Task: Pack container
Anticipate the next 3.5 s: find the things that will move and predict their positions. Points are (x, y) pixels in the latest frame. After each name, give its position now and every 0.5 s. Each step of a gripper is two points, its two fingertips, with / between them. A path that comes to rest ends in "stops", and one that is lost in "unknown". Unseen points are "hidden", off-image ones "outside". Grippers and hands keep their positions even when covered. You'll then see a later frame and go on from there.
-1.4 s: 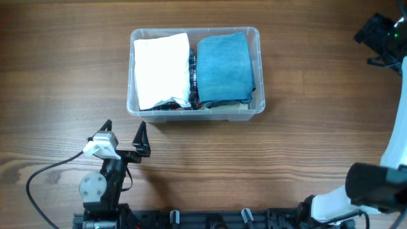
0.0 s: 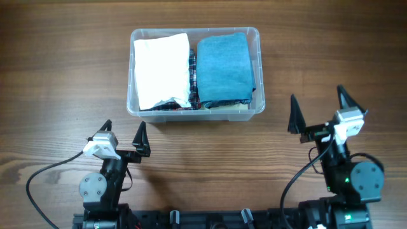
robot's right gripper: (293, 96)/(335, 87) (291, 110)/(329, 104) (288, 115)/(324, 110) (290, 118)/(324, 115) stops

